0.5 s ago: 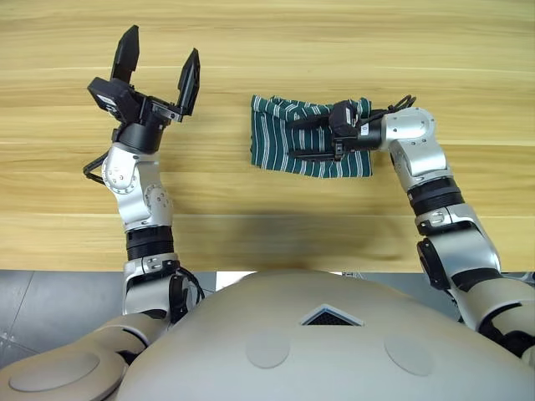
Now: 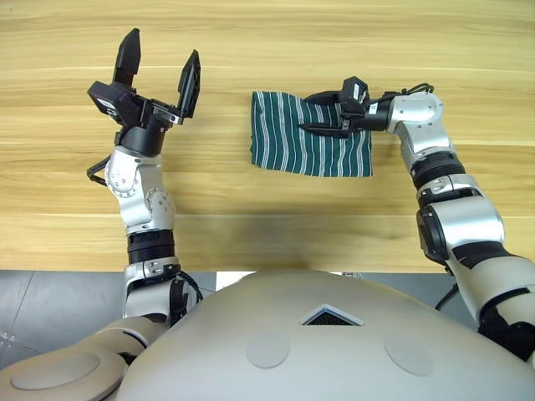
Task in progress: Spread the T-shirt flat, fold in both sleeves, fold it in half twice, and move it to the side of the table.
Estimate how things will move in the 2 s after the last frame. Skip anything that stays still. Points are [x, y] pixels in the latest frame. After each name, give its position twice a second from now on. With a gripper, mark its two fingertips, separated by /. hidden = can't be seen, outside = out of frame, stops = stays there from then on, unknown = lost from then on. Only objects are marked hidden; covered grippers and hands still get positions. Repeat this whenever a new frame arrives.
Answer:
green striped T-shirt: [311, 135] [311, 135] [376, 110] [431, 90] [443, 88]
left gripper: [136, 28]/[196, 50] [137, 27]/[197, 49] [135, 30]/[195, 52] [128, 32]/[189, 52] [101, 35]/[166, 44]
right gripper: [299, 126]/[303, 99] [302, 147]/[302, 117] [359, 116]/[371, 98] [405, 82]/[429, 73] [408, 32]/[440, 22]

